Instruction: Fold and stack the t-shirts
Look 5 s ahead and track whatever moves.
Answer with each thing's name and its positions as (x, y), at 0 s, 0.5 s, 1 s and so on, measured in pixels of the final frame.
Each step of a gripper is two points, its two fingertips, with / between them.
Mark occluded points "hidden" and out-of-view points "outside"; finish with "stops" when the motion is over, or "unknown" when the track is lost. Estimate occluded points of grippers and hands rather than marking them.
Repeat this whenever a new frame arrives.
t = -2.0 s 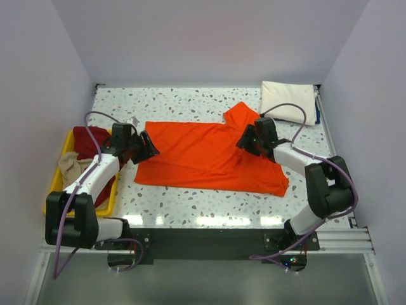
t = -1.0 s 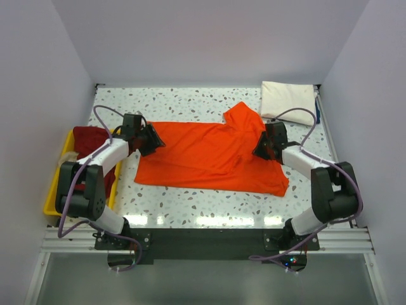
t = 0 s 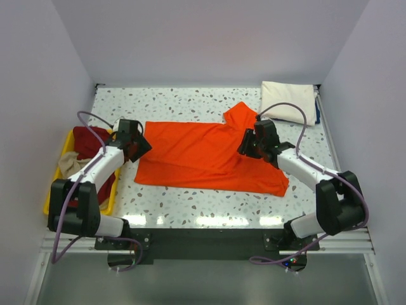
robot's left gripper: (141, 155)/(149, 149) (140, 161)/(148, 155) (142, 158)/(146, 155) (144, 157)/(144, 157) (142, 153)/(142, 153) (140, 155)/(140, 155) (137, 156)/(137, 156) (133, 161)/(141, 154) (139, 122)/(150, 114) (145, 121)/(153, 117) (147, 125)/(152, 122)
robot's right gripper: (238, 150)/(246, 152) (235, 158)/(243, 159) (234, 157)/(242, 158) (234, 158)/(242, 159) (239, 156)/(239, 156) (240, 153)/(241, 153) (240, 154)/(240, 155) (233, 152)/(249, 155) (254, 126)/(267, 133) (247, 115)/(259, 120) (247, 113)/(258, 117)

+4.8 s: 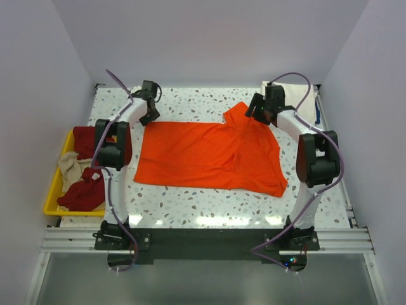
robot's right gripper: (246, 114)/(257, 119) (244, 109)/(255, 113) (244, 102)/(255, 104) (241, 103)/(249, 105) (244, 105)/(244, 105) (253, 92)/(253, 92) (261, 99)/(261, 99) (262, 100)/(262, 100) stops

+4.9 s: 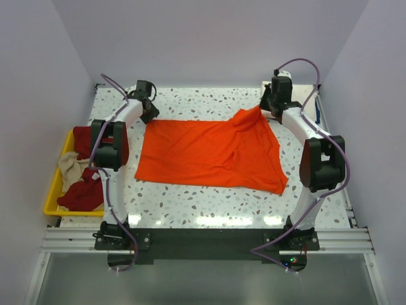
orange t-shirt: (214, 152) (214, 152) (215, 152) (215, 152) (214, 153) (213, 158) (213, 161) stops
robot's left gripper: (151, 120)/(155, 117) (151, 122)/(155, 118) (152, 121)/(153, 121) (153, 121)/(153, 121) (152, 116)/(152, 116) (148, 131)/(148, 131) (147, 140)/(147, 140) (147, 143)/(147, 143) (148, 147)/(148, 147) (145, 147)/(145, 147) (139, 151)/(147, 145)
robot's right gripper: (263, 103)/(263, 103) (263, 103)/(263, 103) (267, 104)/(267, 104) (272, 102)/(272, 102) (273, 113)/(273, 113) (275, 133)/(275, 133) (275, 149)/(275, 149) (274, 156)/(274, 156) (274, 162)/(274, 162) (276, 163)/(276, 163) (266, 163)/(276, 167)

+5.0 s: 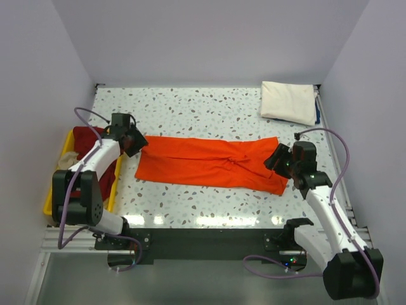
orange t-shirt: (213, 163) (213, 163) (213, 163) (213, 163) (213, 163) (213, 163) (213, 163) (213, 163) (213, 165) (211, 168) (203, 163)
robot's left gripper: (139, 150)/(147, 144) (146, 148)/(154, 143) (148, 146)/(156, 142) (148, 147)/(156, 143) (149, 147)/(157, 143) (149, 147)/(157, 143) (151, 149)/(159, 145) (164, 155)/(171, 153) (162, 170)/(169, 169) (162, 182)/(168, 180) (171, 189)/(177, 188)
robot's right gripper: (264, 162)/(275, 167) (243, 153)/(253, 155) (240, 155)/(243, 155) (236, 160)/(236, 160) (228, 167)/(231, 167) (255, 154)/(260, 156) (258, 176)/(261, 177) (256, 184)/(259, 185) (254, 177)/(258, 178) (247, 163)/(250, 164) (227, 141)/(230, 141)

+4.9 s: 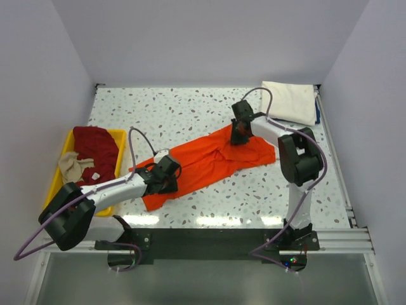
orange t-shirt: (204, 164) (202, 160) (201, 156) (201, 156) (201, 156) (207, 157) stops
robot's left gripper: (170, 189)/(176, 187) (194, 189)/(200, 189) (209, 174)/(217, 174) (203, 187)/(207, 188) (199, 198)/(202, 199) (212, 197)/(216, 198) (216, 184)/(221, 185) (186, 175)/(193, 174) (181, 187)/(187, 186) (183, 192)/(191, 192) (199, 204)/(201, 204)
robot's right gripper: (232, 144)/(235, 144) (204, 126)/(211, 124) (204, 122)/(222, 116) (226, 113)/(234, 113) (226, 118)/(231, 118) (223, 108)/(230, 107) (223, 103)/(236, 102) (213, 103)/(229, 103) (213, 141)/(225, 141) (227, 195)/(237, 194) (225, 206)/(233, 205)

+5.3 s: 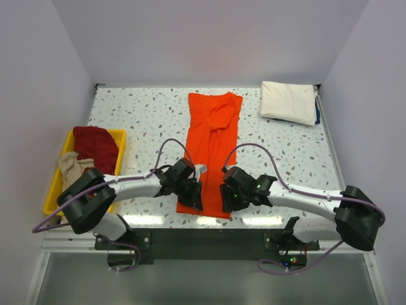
robot's left gripper: (201, 209)/(203, 209) (201, 210)/(203, 210) (200, 210)/(203, 210) (200, 209)/(203, 210) (194, 202)/(199, 203) (180, 194)/(189, 194) (197, 204)/(206, 205) (180, 189)/(189, 188) (175, 198)/(185, 197) (180, 200)/(188, 199) (187, 203)/(195, 203)
robot's right gripper: (223, 210)/(231, 208) (223, 213)/(229, 211) (227, 212)/(228, 212) (231, 212)/(231, 212) (227, 215)/(237, 213) (233, 211)/(243, 213) (230, 209)/(240, 210) stops

